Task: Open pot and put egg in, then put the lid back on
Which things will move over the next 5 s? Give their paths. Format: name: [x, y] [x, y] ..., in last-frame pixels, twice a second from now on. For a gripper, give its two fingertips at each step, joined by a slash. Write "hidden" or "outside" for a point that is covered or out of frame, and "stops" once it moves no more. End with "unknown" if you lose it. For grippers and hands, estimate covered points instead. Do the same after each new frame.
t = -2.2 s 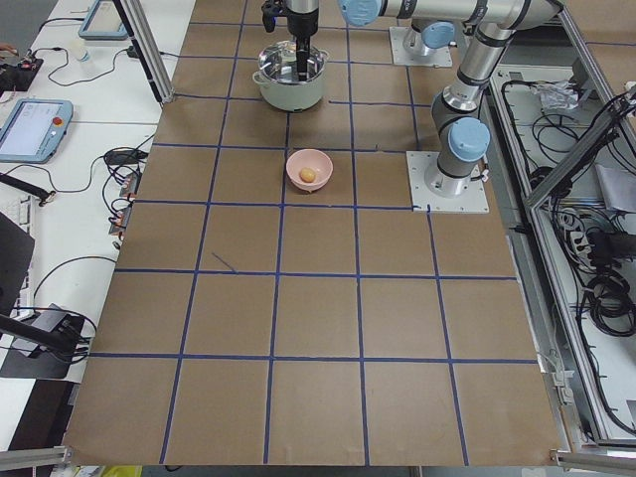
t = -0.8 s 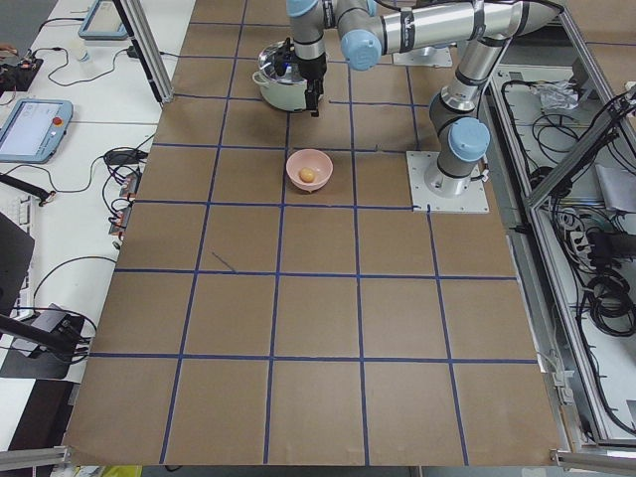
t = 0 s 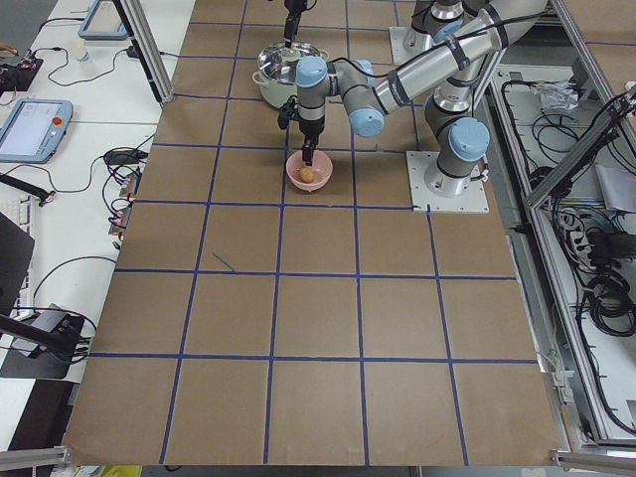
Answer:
glass pot lid: [291, 61] [291, 61] [291, 61] [289, 53] [285, 38] [281, 24] [279, 14] [280, 9] [282, 4] stops
robot's left gripper: [310, 166]/[315, 147] [316, 180]/[321, 159] [314, 179]/[321, 160] [307, 181]/[318, 164] [305, 184]/[318, 166] [307, 187]/[320, 170] [308, 189]/[321, 172] [306, 189]/[319, 171] [305, 187]/[317, 169] [304, 183]/[315, 164] [305, 179]/[314, 160]
robot's right gripper: [286, 49]/[291, 37] [284, 55]/[287, 42] [286, 58]/[289, 47] [286, 57]/[288, 50] [280, 45]/[282, 37] [274, 17]/[276, 10] [274, 3]/outside outside stops

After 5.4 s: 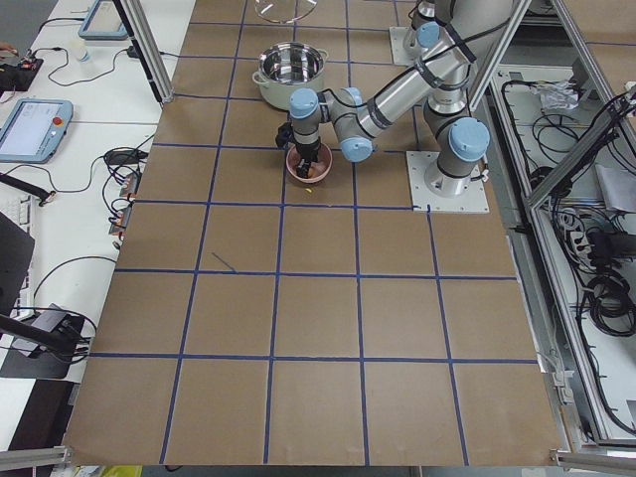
brown egg: [311, 172] [311, 169] [310, 166] [309, 163] [304, 150] [294, 120] [286, 87] [290, 78] [295, 69] stops
robot's left gripper: [306, 179]/[314, 161] [307, 177]/[313, 164] [307, 174]/[311, 164] [306, 170]/[311, 161] [301, 159]/[306, 150] [294, 131]/[297, 122] [286, 85]/[287, 75] [284, 75]/[285, 65] [280, 71]/[282, 52] [290, 78]/[289, 57] [317, 70]/[317, 50]
robot's right gripper: outside outside outside outside outside outside outside outside outside outside [282, 14]/[284, 8]

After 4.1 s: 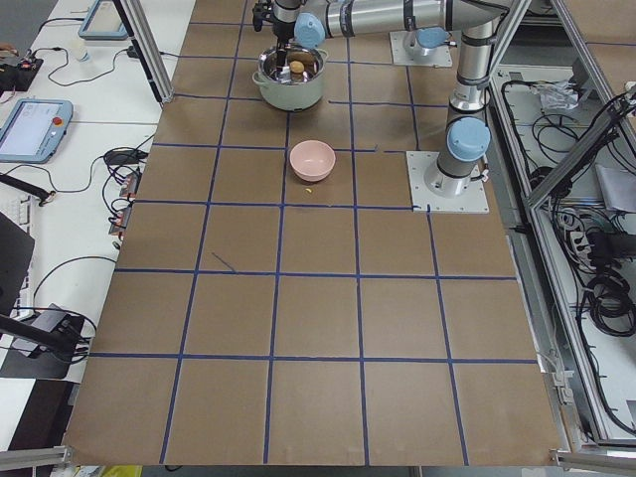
glass pot lid: hidden hidden [289, 39] [289, 47] [290, 57] stops
robot's left gripper: [278, 71]/[279, 51] [301, 79]/[300, 58] [312, 68]/[313, 47] [302, 72]/[303, 51] [308, 73]/[309, 52] stops
robot's right gripper: outside [281, 1]/outside [283, 21]/[285, 15] [283, 41]/[285, 35] [285, 51]/[286, 45] [286, 54]/[287, 47] [286, 53]/[286, 46] [286, 55]/[287, 48] [286, 55]/[286, 48] [285, 54]/[285, 45] [273, 27]/[277, 16]

